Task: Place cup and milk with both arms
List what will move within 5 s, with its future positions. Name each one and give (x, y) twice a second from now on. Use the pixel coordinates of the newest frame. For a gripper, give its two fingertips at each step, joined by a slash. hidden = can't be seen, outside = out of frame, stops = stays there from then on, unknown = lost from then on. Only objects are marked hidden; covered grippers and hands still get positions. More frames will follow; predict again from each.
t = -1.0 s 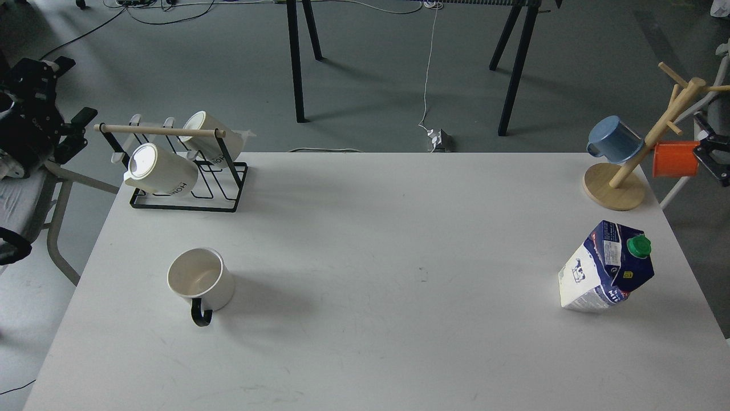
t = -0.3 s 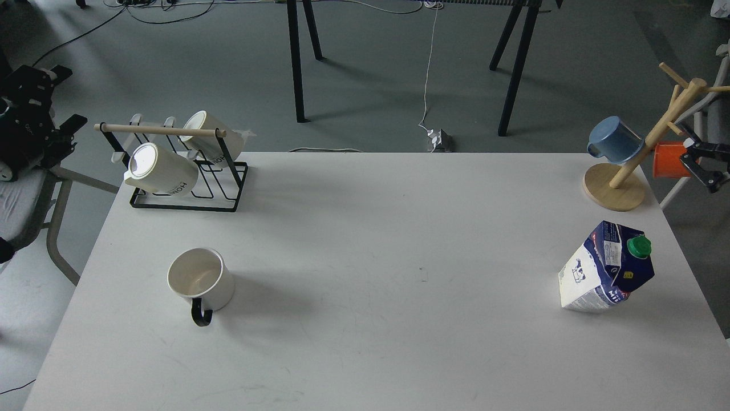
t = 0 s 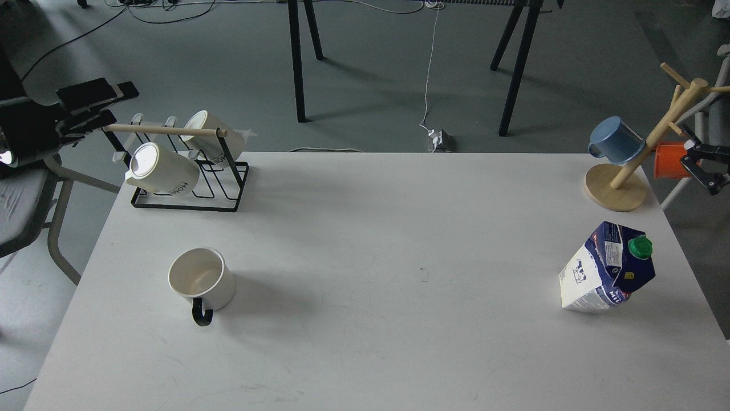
white mug with black handle: (202, 283) (202, 283) (202, 283) (227, 274) (261, 261) (319, 247) (390, 282) (388, 296) stops
robot's left gripper: (128, 88)/(108, 114) (207, 211)/(174, 190) (208, 272)/(178, 248) (206, 288)/(179, 270) (218, 261)/(218, 261) (322, 223)/(322, 223) (385, 263)/(385, 263) (382, 274)/(380, 272) (381, 256)/(372, 250) (320, 74)/(313, 101) (297, 72)/(291, 101)
robot's right gripper: outside/(686, 124) outside/(686, 138) outside/(685, 139) outside/(684, 147) outside/(684, 151) outside/(693, 149) outside/(711, 141) outside/(711, 143) outside/(727, 130) outside (726, 327)/(670, 343)

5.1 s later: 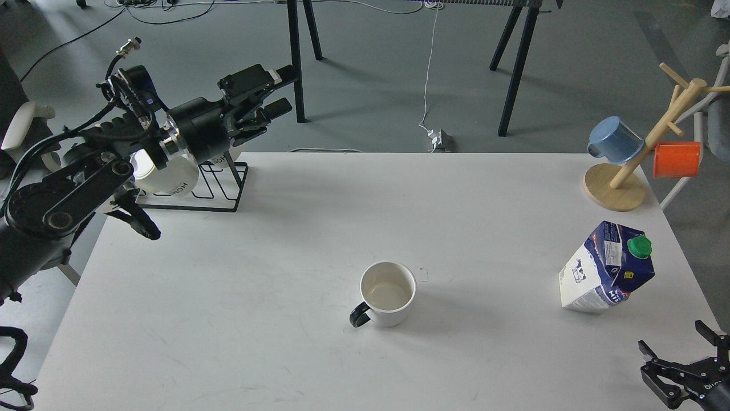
blue and white milk carton: (605, 267) (605, 267) (605, 267) (601, 266) (574, 262) (516, 262) (457, 261) (454, 275) (456, 283) stops
robot's left gripper: (297, 74)/(291, 103) (299, 84)/(293, 112) (295, 89)/(290, 117) (295, 94)/(289, 122) (291, 99)/(285, 126) (290, 101)/(284, 128) (289, 101)/(282, 128) (287, 105)/(281, 132) stops
robot's right gripper: (699, 325)/(646, 344) (631, 288)/(585, 309) (622, 275)/(575, 294) (612, 262)/(574, 276) (592, 263)/(579, 268) (507, 229)/(497, 236) (458, 261)/(448, 269) (456, 274)/(445, 283) (461, 283)/(447, 295) (481, 288)/(449, 315) (556, 313)/(516, 345)

